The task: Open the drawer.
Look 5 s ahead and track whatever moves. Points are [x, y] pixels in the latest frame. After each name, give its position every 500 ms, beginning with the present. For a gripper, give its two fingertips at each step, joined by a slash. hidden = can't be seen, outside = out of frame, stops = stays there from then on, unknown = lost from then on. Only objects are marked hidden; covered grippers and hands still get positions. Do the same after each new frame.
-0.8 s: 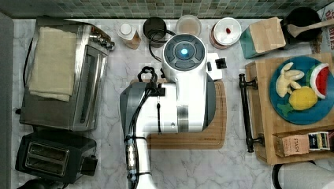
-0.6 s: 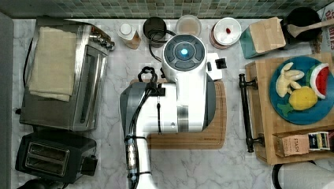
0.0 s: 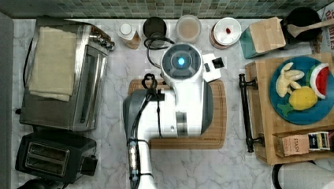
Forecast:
wooden drawer with black handle: [286, 109] [286, 109] [286, 109] [286, 109] [286, 109] [286, 109] [286, 109] [286, 109] [282, 109] [266, 111] [247, 113]
gripper: [197, 92]/[173, 80] [209, 103]/[183, 100] [229, 97]/[204, 100] [251, 109]/[227, 109] [250, 104]/[226, 107] [248, 104]/[226, 105] [248, 110]/[226, 110] [248, 113]/[226, 113] [247, 114]/[225, 113] [226, 111]/[206, 107] [197, 110]/[176, 108]

